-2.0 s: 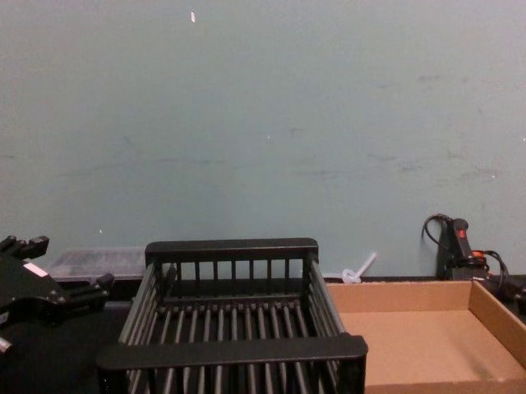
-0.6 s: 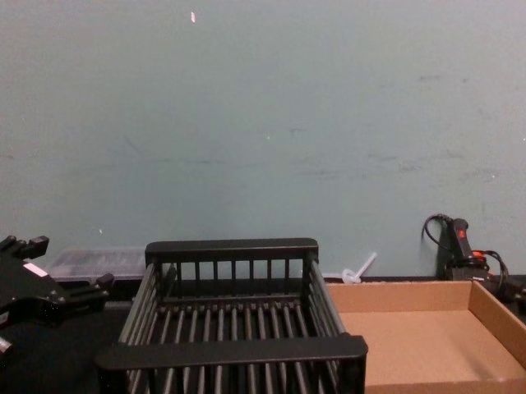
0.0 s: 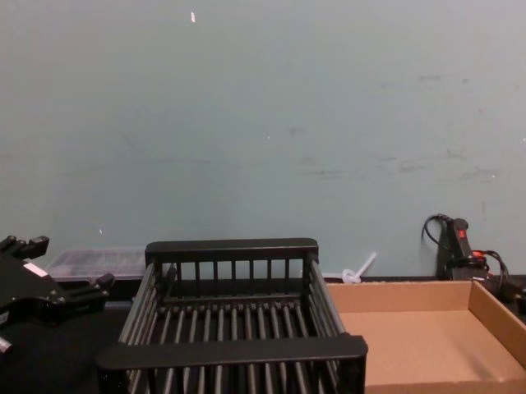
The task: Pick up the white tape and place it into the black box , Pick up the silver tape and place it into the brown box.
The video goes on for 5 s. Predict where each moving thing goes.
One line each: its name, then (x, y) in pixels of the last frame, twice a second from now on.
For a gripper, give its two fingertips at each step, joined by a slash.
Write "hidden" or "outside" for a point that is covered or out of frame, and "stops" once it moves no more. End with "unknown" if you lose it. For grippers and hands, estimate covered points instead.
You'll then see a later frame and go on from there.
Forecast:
robot's right gripper: (510, 278)/outside (506, 278)/outside (506, 290)/outside (504, 357)/outside outside outside outside outside outside outside outside

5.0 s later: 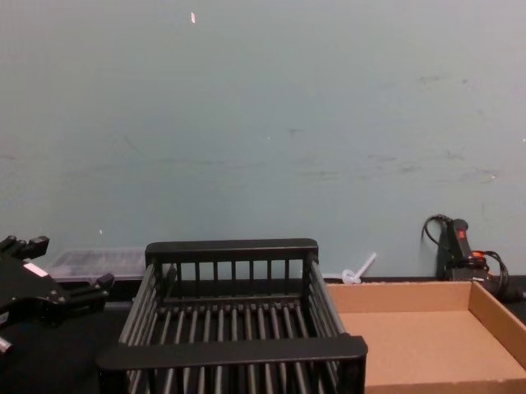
silver tape roll: hidden hidden hidden (506, 370) (473, 332) (441, 294) (424, 288) (423, 333) stops
robot's right gripper: outside outside outside (518, 329)/outside (479, 272)/(488, 268) (447, 261)/(455, 257) (428, 266)/(436, 262) (424, 267)/(440, 260) (412, 272)/(451, 256) (409, 273)/(456, 254) (412, 270)/(459, 251)

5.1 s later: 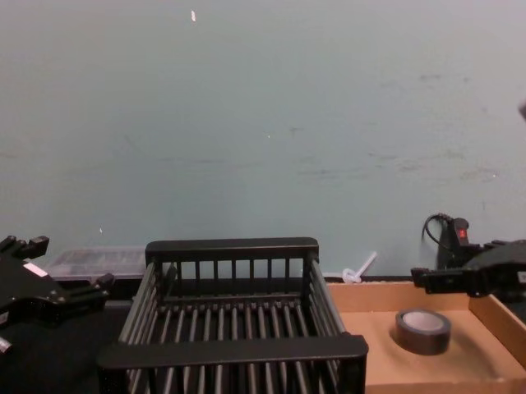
robot's right gripper: (415, 269)/(462, 250) (442, 306)/(490, 280) (436, 381)/(477, 338) outside/(403, 386) outside outside outside outside outside outside outside

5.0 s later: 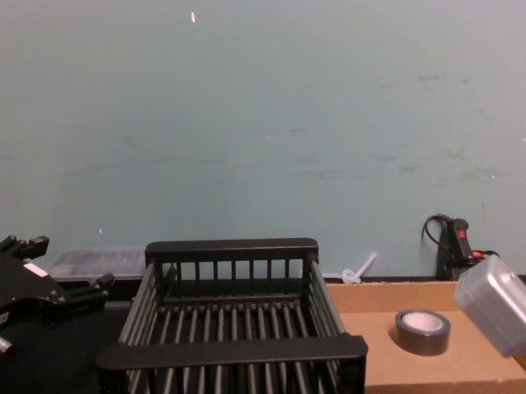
white tape roll: hidden hidden hidden (318, 368) (308, 313) (297, 273) (278, 274) (260, 277) (259, 310) (257, 342) (257, 346)
robot's right gripper: outside outside outside (339, 339)/(343, 333) (329, 271)/(333, 266) (309, 232)/(314, 229) (285, 241)/(290, 238) (276, 248)/(281, 245) (268, 251)/(285, 242) (257, 257)/(295, 237) (254, 258)/(298, 236)

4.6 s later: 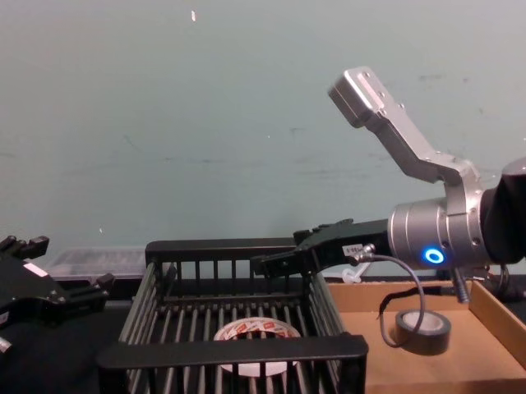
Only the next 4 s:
robot's right gripper: (256, 257)/(296, 236) (254, 258)/(298, 236) (281, 228)/(325, 208) (354, 202)/(403, 182) (431, 237)/(486, 217) (448, 270)/(504, 249) stops

